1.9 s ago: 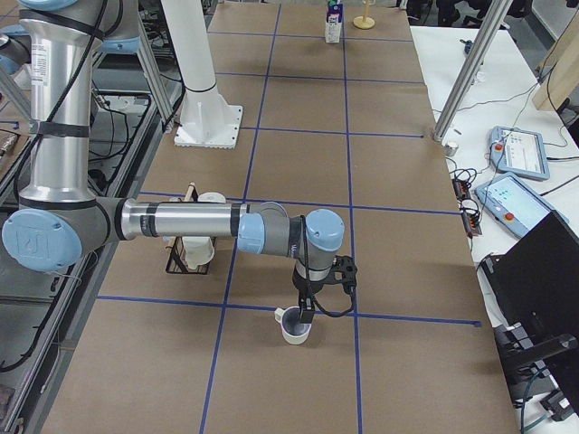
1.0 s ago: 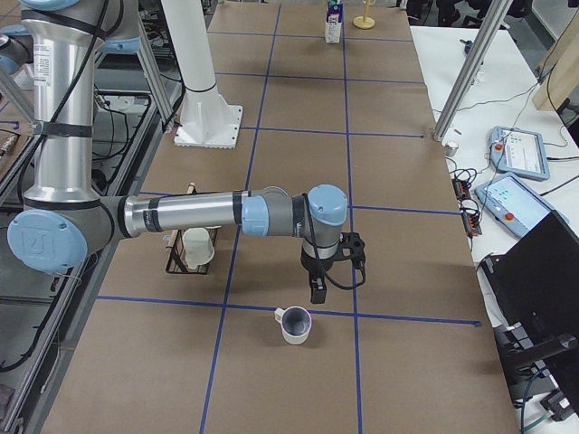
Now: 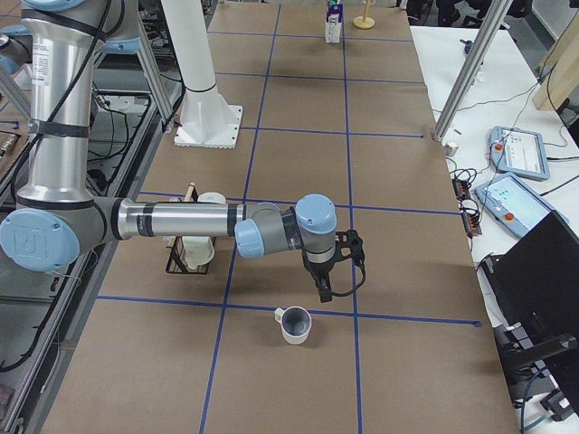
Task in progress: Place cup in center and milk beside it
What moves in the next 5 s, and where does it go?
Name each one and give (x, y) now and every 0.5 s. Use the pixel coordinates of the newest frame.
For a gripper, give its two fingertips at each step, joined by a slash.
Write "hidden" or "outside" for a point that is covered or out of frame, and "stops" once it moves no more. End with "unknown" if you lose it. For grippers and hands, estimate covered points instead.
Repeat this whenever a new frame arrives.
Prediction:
white mug with dark interior: (295, 325) (295, 325) (295, 325) (297, 323) (303, 311) (334, 240) (336, 190) (328, 147) (315, 131) (308, 124) (306, 121)
left gripper: (326, 302)/(326, 297) (311, 309)/(311, 304) (296, 316)/(297, 310) (296, 314)/(297, 309) (303, 301)/(303, 297) (334, 231)/(334, 227) (336, 181)/(336, 177) (327, 139)/(327, 135) (314, 122)/(314, 119) (308, 115)/(308, 113) (305, 110)/(305, 107)

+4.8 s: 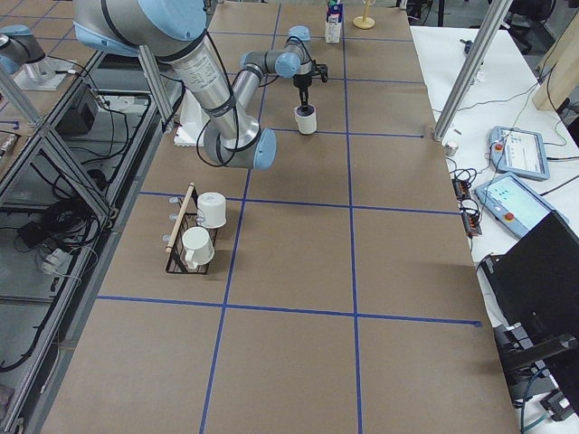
left gripper: (305, 111)/(305, 108) (306, 109)/(306, 105) (323, 103)/(323, 99) (331, 139)/(331, 135) (330, 217)/(330, 212) (329, 295)/(329, 289) (323, 322)/(323, 315) (316, 330)/(316, 324) (314, 333)/(314, 327) stops

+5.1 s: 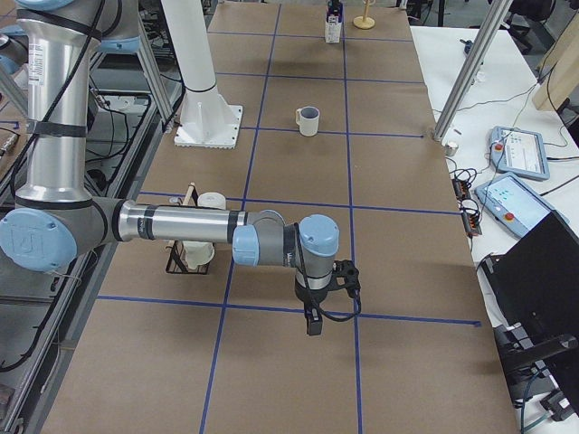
blue and white milk carton: (333, 23) (334, 24) (335, 24) (338, 22) (334, 38) (326, 63) (320, 84) (316, 91) (313, 96) stops
right gripper: (334, 9)/(334, 5) (335, 9)/(335, 5) (336, 9)/(336, 4) (338, 7)/(338, 2) (335, 23)/(335, 18) (329, 47)/(329, 43) (324, 68)/(324, 64) (319, 76)/(319, 71) (318, 78)/(318, 73) (326, 64)/(326, 60) outside

